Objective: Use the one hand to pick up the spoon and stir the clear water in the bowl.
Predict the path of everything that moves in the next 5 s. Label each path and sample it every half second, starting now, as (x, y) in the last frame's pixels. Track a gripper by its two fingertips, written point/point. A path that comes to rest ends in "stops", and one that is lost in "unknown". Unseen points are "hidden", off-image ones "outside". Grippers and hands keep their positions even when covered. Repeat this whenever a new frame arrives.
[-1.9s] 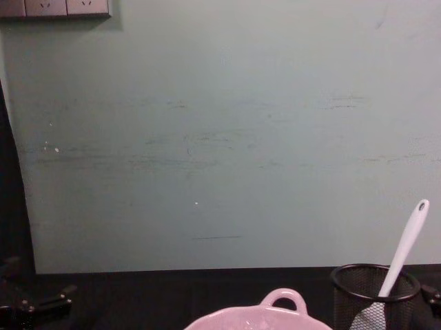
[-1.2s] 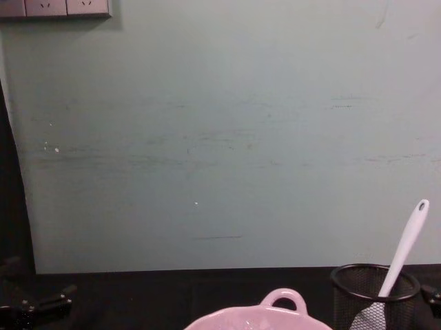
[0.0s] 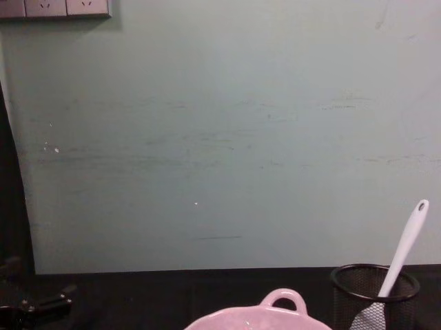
white silicone spatula: (384, 293) (384, 293) (384, 293) (384, 293) (383, 259) (381, 225) (380, 202) (381, 185) (381, 179) (372, 180) (286, 200)
robot's right gripper: outside (408, 207)/(437, 238) (401, 199)/(424, 224) (414, 207)/(423, 218) (421, 196)/(424, 199) (407, 144)/(410, 146) (378, 106)/(382, 106) (381, 82)/(385, 82) (381, 84)/(385, 84) (379, 84)/(383, 84) (281, 99)/(285, 98)

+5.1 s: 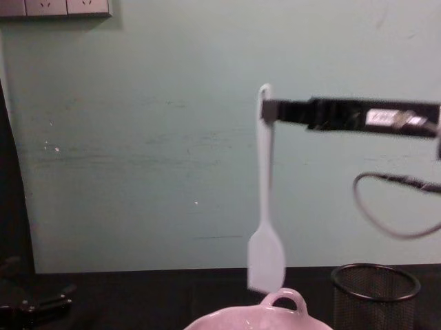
white silicone spatula: (265, 205) (249, 272) (250, 283) (256, 280) (265, 290) (243, 304) (240, 302) (264, 290) (258, 309) (232, 308) (245, 294)
robot's right gripper: (263, 113)/(267, 112) (245, 181)/(250, 179) (228, 191)/(232, 189) (234, 184)/(238, 182) (270, 192)/(275, 191) (240, 210)/(244, 208) (217, 202)/(221, 200) (258, 192)/(263, 190) (252, 206)/(257, 204) (215, 203)/(220, 201) (251, 195)/(255, 193)

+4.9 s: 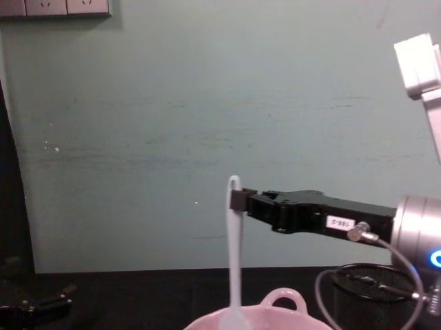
white silicone spatula: (235, 295) (285, 288) (254, 303) (227, 299) (247, 290) (275, 293) (252, 314) (220, 311) (252, 293) (283, 295) (256, 321)
robot's right gripper: (234, 198)/(239, 196) (284, 194)/(289, 193) (254, 202)/(259, 200) (213, 197)/(217, 196) (255, 194)/(259, 193) (283, 199)/(287, 198) (254, 207)/(258, 205) (215, 207)/(220, 205) (249, 196)/(254, 195) (288, 194)/(292, 192) (255, 214)/(260, 211)

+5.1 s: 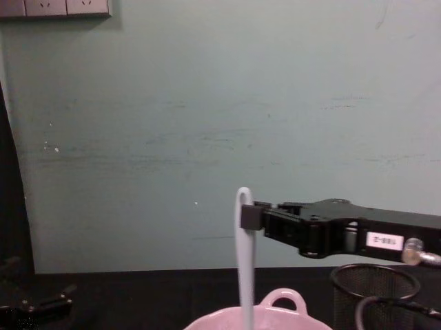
white silicone spatula: (248, 327) (218, 318) (263, 292) (288, 304) (254, 325) (214, 320) (263, 294) (291, 303) (260, 293) (229, 283) (276, 192)
robot's right gripper: (247, 215)/(252, 212) (217, 206)/(222, 204) (262, 196)/(267, 195) (293, 199)/(297, 198) (246, 215)/(251, 212) (213, 210)/(218, 208) (265, 199)/(270, 197) (296, 204)/(300, 202) (240, 221)/(245, 219) (235, 177)/(240, 176) (284, 96)/(289, 95)

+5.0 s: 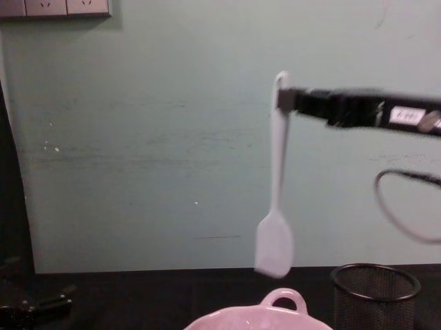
white silicone spatula: (276, 192) (338, 169) (366, 216) (369, 268) (373, 283) (387, 290) (391, 292) stops
robot's right gripper: (284, 96)/(289, 95) (353, 72)/(358, 71) (371, 127)/(376, 126) (374, 178)/(379, 178) (384, 197)/(388, 198) (403, 212)/(417, 214) (429, 212)/outside outside (440, 268)/outside (420, 280)/outside (423, 289)/outside

